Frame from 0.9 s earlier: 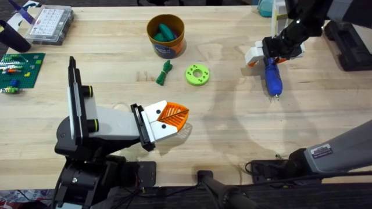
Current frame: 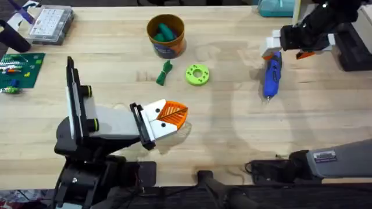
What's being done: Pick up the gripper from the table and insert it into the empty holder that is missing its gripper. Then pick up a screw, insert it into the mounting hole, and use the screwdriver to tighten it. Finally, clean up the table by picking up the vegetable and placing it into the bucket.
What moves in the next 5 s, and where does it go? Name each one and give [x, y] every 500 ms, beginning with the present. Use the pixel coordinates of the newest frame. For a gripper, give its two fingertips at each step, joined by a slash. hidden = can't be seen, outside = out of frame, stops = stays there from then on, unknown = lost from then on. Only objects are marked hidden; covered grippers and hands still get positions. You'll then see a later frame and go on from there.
blue electric screwdriver: [273, 75] [273, 75] [273, 75] [273, 75] [270, 76] [270, 75] [264, 26] hidden hidden hidden [153, 12]
right gripper: [266, 60]/[297, 59] [262, 63]/[292, 63] [258, 66]/[287, 67] [255, 70]/[282, 71] [262, 70]/[278, 71] [263, 67]/[278, 69] outside outside outside outside outside

